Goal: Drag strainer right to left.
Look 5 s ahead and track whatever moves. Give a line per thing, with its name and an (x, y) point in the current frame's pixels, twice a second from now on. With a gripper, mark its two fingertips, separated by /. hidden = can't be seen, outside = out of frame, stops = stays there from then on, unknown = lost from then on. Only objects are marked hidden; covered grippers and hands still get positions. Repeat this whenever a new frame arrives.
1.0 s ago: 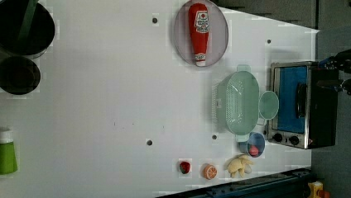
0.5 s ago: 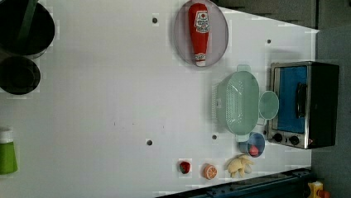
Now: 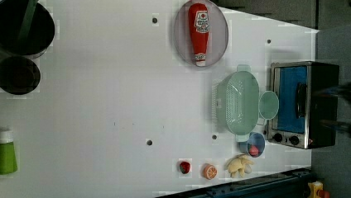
green oval strainer: (239, 103) (239, 103) (238, 103) (235, 104) (224, 106) (213, 109) (192, 110) (173, 110) (161, 109) (147, 109) (137, 111)
black robot gripper: (314, 94)/(318, 123) (241, 107)/(249, 131) (231, 102)/(236, 126) (221, 97)/(224, 122) (209, 99)/(212, 123) (196, 100)/(199, 125) (172, 100)/(176, 125) (153, 99)/(158, 125) (141, 95)/(143, 123) (124, 96)/(128, 125) (121, 103)/(129, 133)

